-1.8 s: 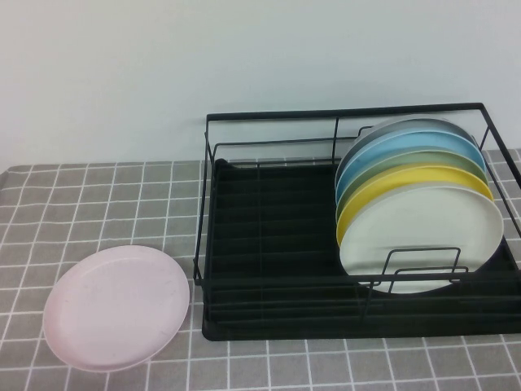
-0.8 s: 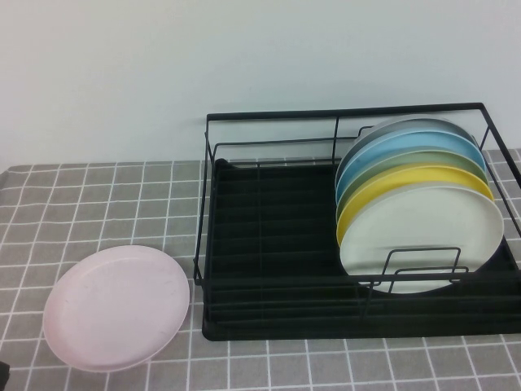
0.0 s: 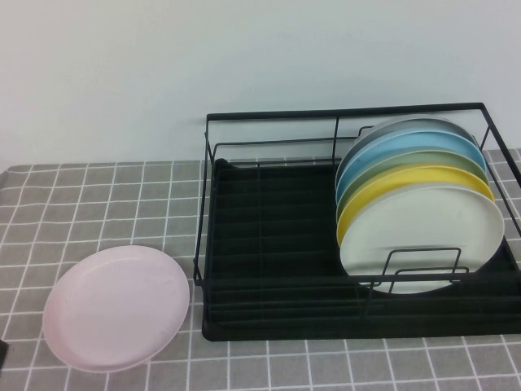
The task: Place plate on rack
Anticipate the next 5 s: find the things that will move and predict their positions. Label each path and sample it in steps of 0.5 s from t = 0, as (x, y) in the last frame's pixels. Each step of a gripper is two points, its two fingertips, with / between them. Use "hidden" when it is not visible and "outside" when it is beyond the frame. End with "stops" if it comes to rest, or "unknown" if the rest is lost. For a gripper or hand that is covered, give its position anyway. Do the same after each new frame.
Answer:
pink plate: (116, 308) (116, 308) (116, 308) (116, 308) (116, 308) (116, 308) (116, 308) (117, 308) (130, 291) (161, 250) (191, 210)
robot's left gripper: outside outside outside (5, 266)/(5, 266) (48, 226)/(48, 226) (22, 215)/(23, 214) (30, 250)/(51, 243) (55, 273)/(75, 267) (75, 276)/(75, 276) (21, 181)/(22, 181) (31, 111)/(32, 111)
robot's right gripper: outside outside outside outside (457, 205)/(457, 205) (449, 201)/(449, 201) (445, 198)/(445, 198) (443, 201)/(443, 201) (440, 216)/(440, 216) (439, 229)/(439, 229) (414, 196)/(416, 196)

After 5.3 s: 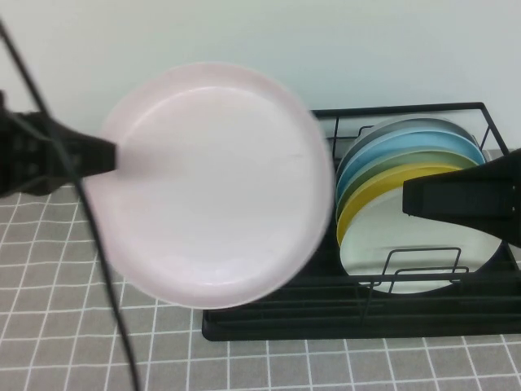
pink plate: (209, 186) (303, 205) (322, 207) (405, 208) (410, 204) (416, 200) (425, 217) (436, 243) (444, 244) (428, 267) (426, 260)
robot's left gripper: (124, 115)/(125, 115) (206, 122)/(206, 123) (219, 103)/(259, 93) (218, 2)/(218, 2) (215, 60)/(215, 60) (216, 64)/(216, 64) (219, 70)/(219, 70) (219, 69)/(219, 69) (226, 92)/(226, 92) (224, 98)/(224, 98) (155, 158)/(155, 159)
robot's right gripper: (399, 196)/(409, 194) (400, 198)/(412, 195) (410, 198)/(410, 198) (472, 171)/(472, 171) (475, 172)/(475, 172) (476, 153)/(476, 153) (485, 178)/(485, 178) (465, 195)/(469, 177) (462, 187)/(475, 150) (455, 193)/(472, 162) outside

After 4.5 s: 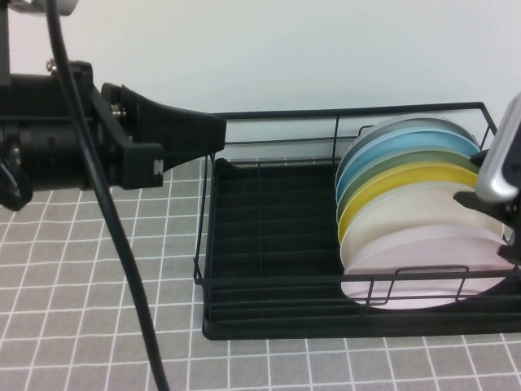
robot's left gripper: (224, 98)/(224, 98) (155, 158)/(155, 159) (54, 304)/(55, 304) (1, 261)/(1, 261) (37, 289)/(38, 289) outside outside outside stops
robot's right gripper: (455, 193)/(472, 162) outside outside outside outside outside outside outside outside outside outside

